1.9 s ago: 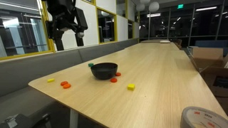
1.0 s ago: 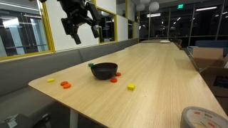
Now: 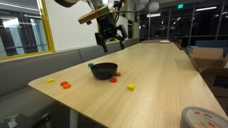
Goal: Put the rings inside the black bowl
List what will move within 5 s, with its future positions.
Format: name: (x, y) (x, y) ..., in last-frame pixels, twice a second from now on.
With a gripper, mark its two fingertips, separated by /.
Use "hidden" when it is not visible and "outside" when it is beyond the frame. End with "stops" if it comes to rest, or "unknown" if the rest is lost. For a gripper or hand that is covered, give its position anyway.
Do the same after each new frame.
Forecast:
gripper: (123, 49)/(107, 52) (122, 60)/(104, 63) (117, 72)/(100, 72) (120, 77)/(104, 77) (122, 75)/(108, 73) (126, 77)/(112, 75) (125, 77)/(112, 76) (117, 77)/(105, 75) (116, 80)/(104, 77) (116, 82)/(105, 78) (118, 82)/(108, 78)

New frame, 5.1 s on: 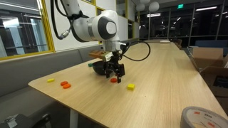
red ring: (114, 80) (114, 80) (115, 81) (119, 70) (113, 62) (105, 64) hidden hidden hidden hidden hidden
gripper: (119, 83)/(108, 78) (120, 84)/(112, 80) (119, 82)/(114, 81) (123, 72)/(119, 71) (116, 62)/(112, 61) (108, 59)/(103, 58) (120, 61)/(108, 59) (137, 68)/(124, 68) (126, 70)/(113, 71) (127, 70)/(114, 70) (123, 70)/(112, 69)

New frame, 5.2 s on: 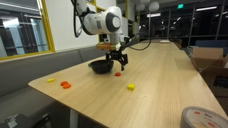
red ring: (118, 74) (118, 74) (118, 74) (118, 74) (118, 74) (118, 74) (118, 74) (119, 74) (121, 68) (115, 58) (107, 57)
gripper: (123, 71)/(111, 68) (124, 72)/(113, 70) (123, 74)/(113, 71) (124, 74)/(113, 71) (127, 75)/(116, 72) (125, 76)/(115, 73) (125, 76)/(115, 73) (122, 76)/(117, 75) (124, 69)/(120, 68) (118, 59)/(113, 58) (108, 57)/(103, 55)

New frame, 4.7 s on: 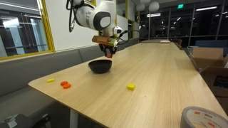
black bowl: (100, 66) (100, 66) (100, 66) (101, 66) (101, 66) (101, 66) (101, 66) (101, 66) (104, 67) (109, 68) (111, 68)
red ring: (109, 56) (105, 57) (104, 60) hidden hidden hidden hidden hidden hidden hidden hidden
gripper: (111, 57)/(106, 56) (107, 59)/(102, 57) (107, 63)/(101, 61) (111, 63)/(99, 61) (112, 63)/(100, 62) (111, 60)/(99, 60) (105, 62)/(93, 60) (105, 65)/(93, 63) (112, 68)/(99, 66) (119, 69)/(106, 68) (124, 68)/(111, 67)

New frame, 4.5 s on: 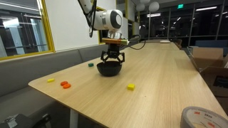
black bowl: (109, 68) (111, 68) (113, 69) stops
gripper: (119, 69)/(106, 68) (124, 69)/(111, 68) (125, 57)/(113, 58) (115, 57)/(104, 57) (116, 62)/(105, 62) (116, 63)/(106, 64) (115, 65)/(104, 65) (115, 66)/(105, 66) (114, 66)/(105, 67) (111, 67)/(107, 67) (118, 64)/(113, 65)

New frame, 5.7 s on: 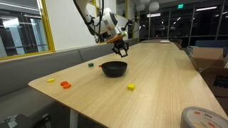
blue ring: (124, 56) (126, 56) (121, 59) (115, 61) hidden hidden hidden hidden hidden hidden hidden
gripper: (127, 56)/(123, 57) (130, 55)/(125, 58) (123, 59)/(117, 61) (118, 62)/(112, 62) (121, 59)/(109, 58) (116, 57)/(105, 57) (110, 60)/(99, 61) (106, 63)/(95, 64) (105, 64)/(95, 65) (105, 65)/(95, 67) (103, 66)/(98, 67)

